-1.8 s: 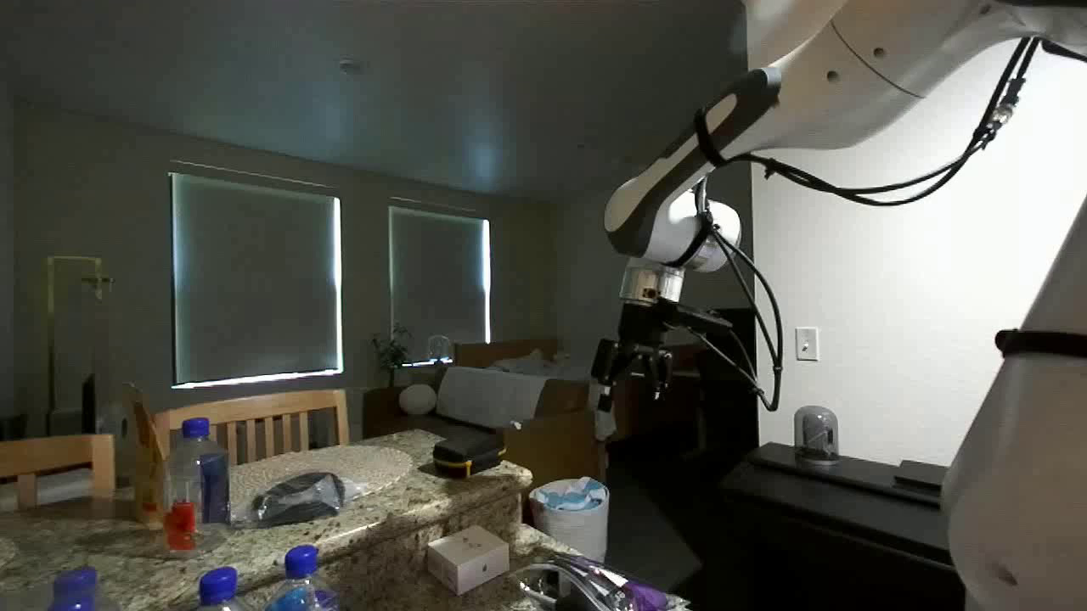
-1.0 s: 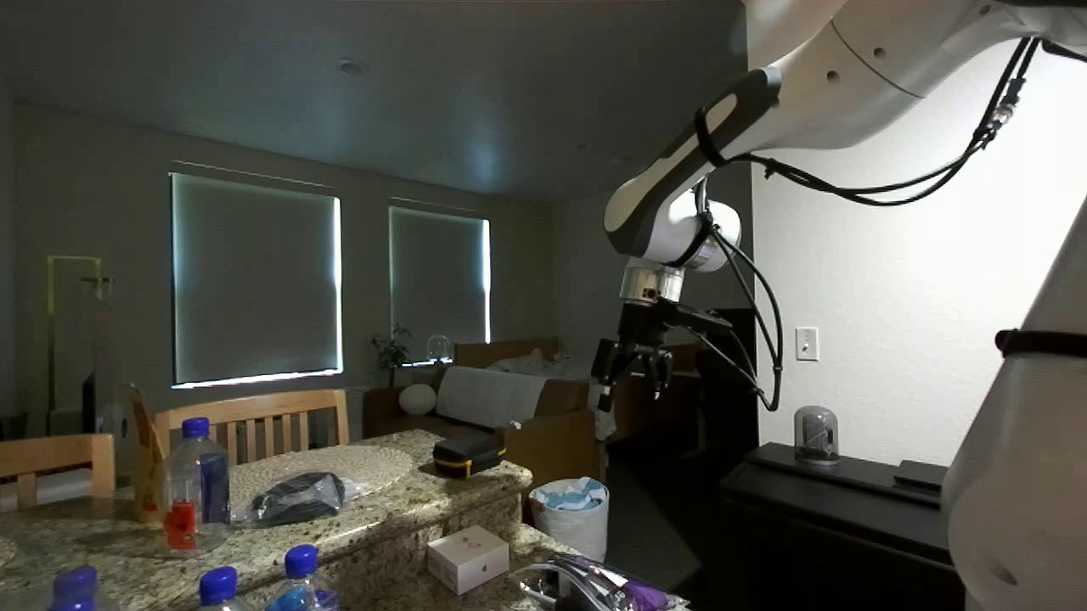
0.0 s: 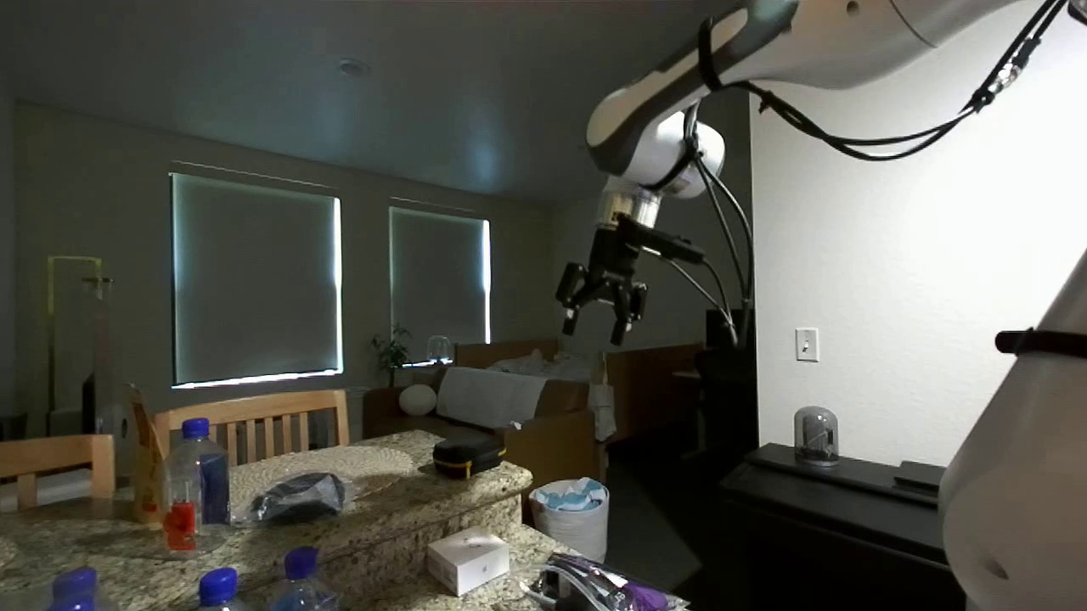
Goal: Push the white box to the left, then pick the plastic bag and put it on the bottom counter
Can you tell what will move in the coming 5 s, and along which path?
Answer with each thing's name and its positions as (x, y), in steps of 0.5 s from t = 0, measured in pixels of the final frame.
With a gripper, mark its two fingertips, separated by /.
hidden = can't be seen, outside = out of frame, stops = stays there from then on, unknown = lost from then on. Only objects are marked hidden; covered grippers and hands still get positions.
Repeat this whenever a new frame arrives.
gripper: (614, 344)/(569, 335) (614, 266)/(562, 263) (611, 273)/(560, 271) (621, 351)/(572, 355) (650, 411)/(601, 419) (640, 414)/(592, 421) (617, 491)/(572, 503) (577, 516)/(536, 527) (553, 517)/(531, 519) (567, 504)/(565, 504) (568, 500)/(565, 501)

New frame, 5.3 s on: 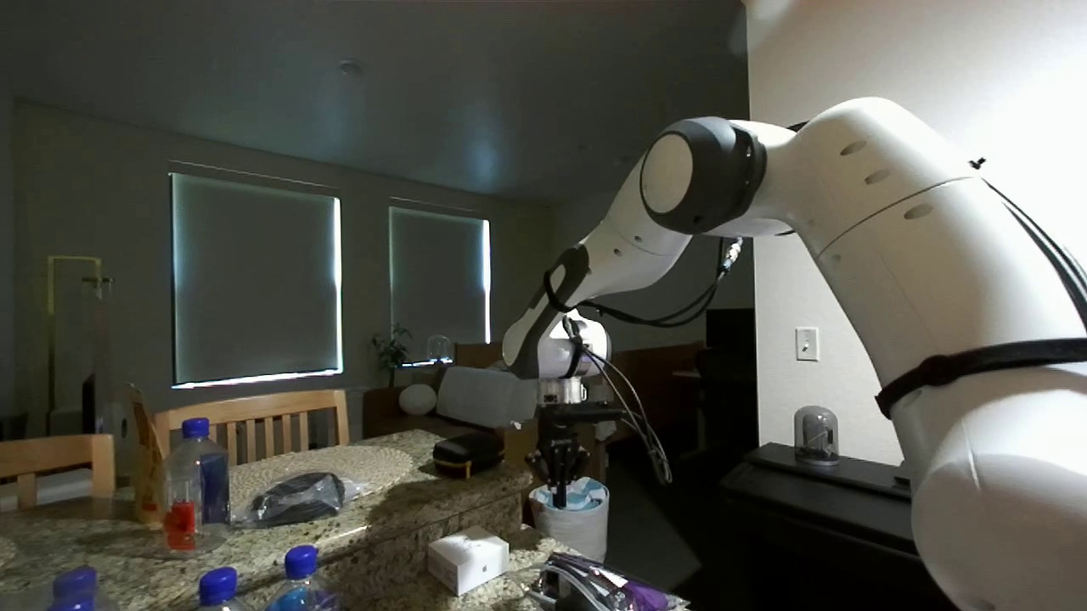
white box: (467, 558) (467, 558) (464, 562) (437, 573) (411, 582) (394, 587) (378, 592) (369, 594) stops
gripper: (561, 507)/(558, 507) (537, 547)/(534, 548) (507, 552)/(504, 554) (478, 563)/(475, 564) (449, 575)/(445, 577) (416, 587)/(413, 588) (411, 587)/(408, 588) (457, 538)/(454, 539) (464, 488)/(461, 489) (442, 471)/(439, 472) (442, 472)/(439, 473)

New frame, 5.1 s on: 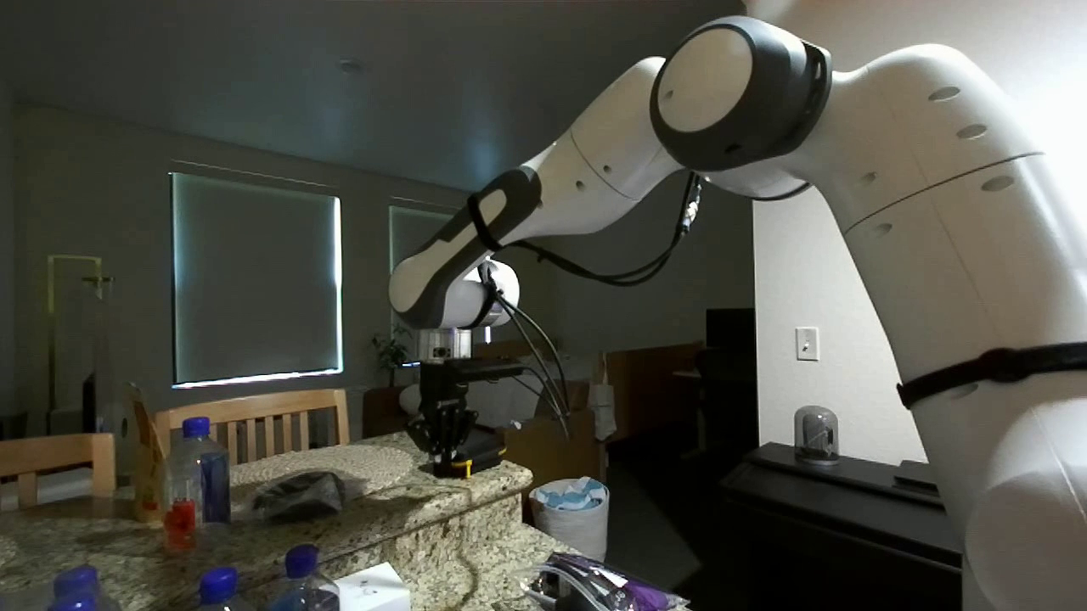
clear plastic bag with dark contents: (301, 499) (301, 499) (301, 499) (301, 499) (302, 499) (309, 500) (320, 504) (327, 498) (323, 505) stops
gripper: (444, 475)/(440, 476) (468, 494)/(442, 501) (407, 501)/(353, 501) (350, 459)/(290, 459) (376, 492)/(321, 501) (373, 504)/(326, 515) (373, 507)/(353, 513) (374, 507)/(370, 508) (387, 459)/(383, 460) (415, 440)/(412, 441) (397, 462)/(377, 467)

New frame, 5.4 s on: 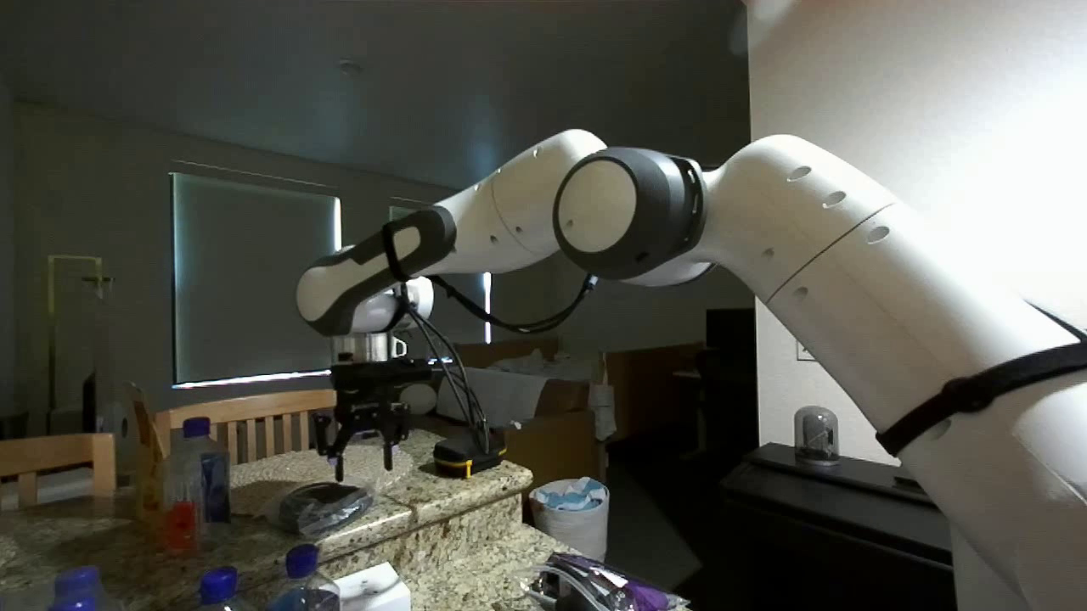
clear plastic bag with dark contents: (323, 507) (325, 507) (328, 507) (326, 506) (330, 504) (358, 501) (415, 498) (472, 495) (496, 528) (503, 566) (511, 579)
gripper: (387, 468)/(344, 478) (384, 494)/(330, 507) (380, 505)/(331, 517) (369, 507)/(347, 513) (365, 511)/(360, 512) (373, 477)/(368, 478) (431, 444)/(426, 445) (492, 471)/(488, 472) (509, 487)/(494, 491) (508, 480)/(467, 491) (510, 471)/(458, 483)

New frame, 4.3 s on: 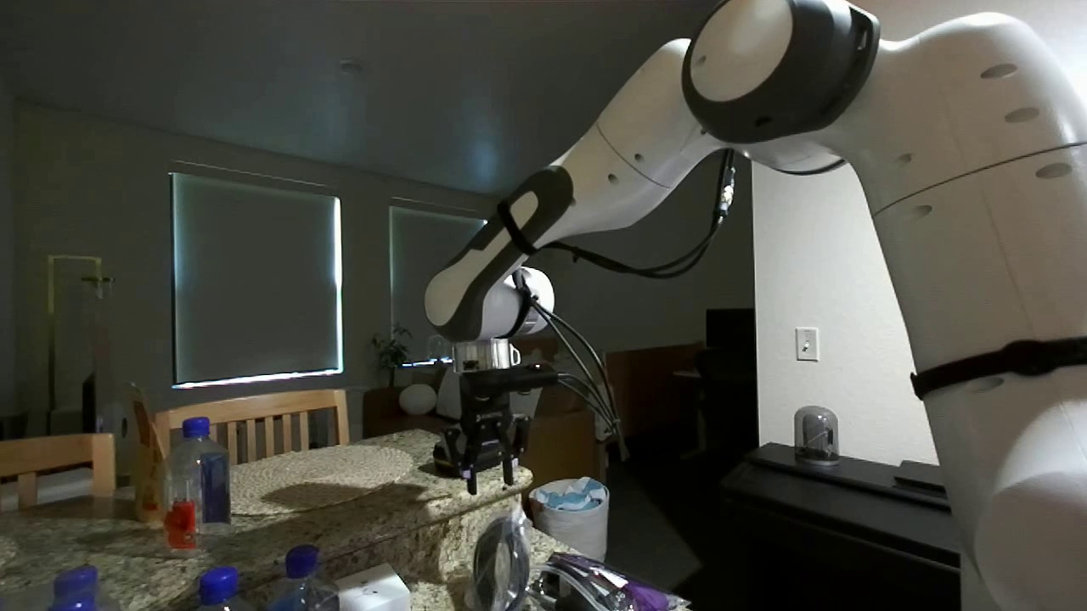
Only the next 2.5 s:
clear plastic bag with dark contents: (501, 562) (508, 575) (513, 582) stops
gripper: (507, 484)/(475, 493) (510, 471)/(458, 483) (512, 474)/(461, 488) (521, 413)/(471, 423) (518, 394)/(468, 402) (516, 393)/(466, 400)

